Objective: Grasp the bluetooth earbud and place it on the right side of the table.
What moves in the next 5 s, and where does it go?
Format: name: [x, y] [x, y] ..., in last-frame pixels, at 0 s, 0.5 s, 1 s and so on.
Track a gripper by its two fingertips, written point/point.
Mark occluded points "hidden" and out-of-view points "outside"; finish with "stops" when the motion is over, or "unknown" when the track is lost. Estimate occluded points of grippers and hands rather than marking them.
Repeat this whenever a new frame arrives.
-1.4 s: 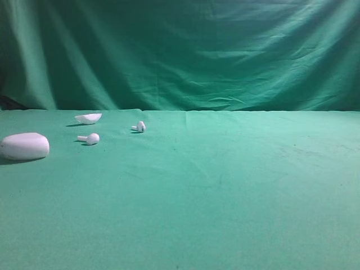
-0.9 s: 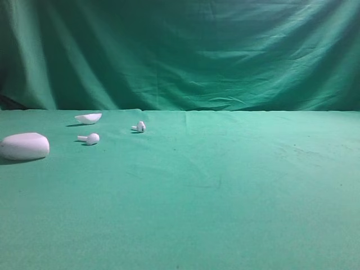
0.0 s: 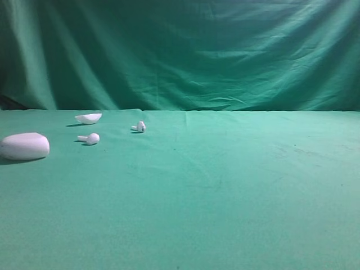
white bluetooth earbud: [139, 127] [139, 127] [139, 127] [139, 127] [139, 127] [140, 126] [143, 121] [146, 116] hidden [348, 64] [350, 95]
black robot gripper: outside outside [294, 8]/[305, 12] [179, 56]/[188, 59] [149, 94]/[167, 93] [129, 123]/[154, 120] [135, 121]/[153, 119] [140, 118]/[152, 118] outside [344, 66]/[359, 64] [348, 98]/[359, 97]

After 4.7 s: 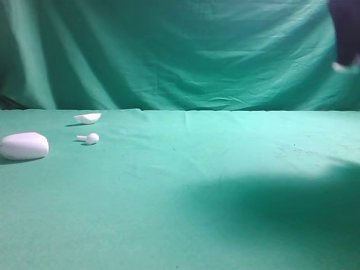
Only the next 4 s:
white bluetooth earbud: [348, 64] [351, 112] [352, 143] stops
black robot gripper: [344, 66]/[359, 64] [350, 116]/[359, 115] [348, 141]/[359, 141] [328, 109]/[359, 108] outside outside outside outside outside

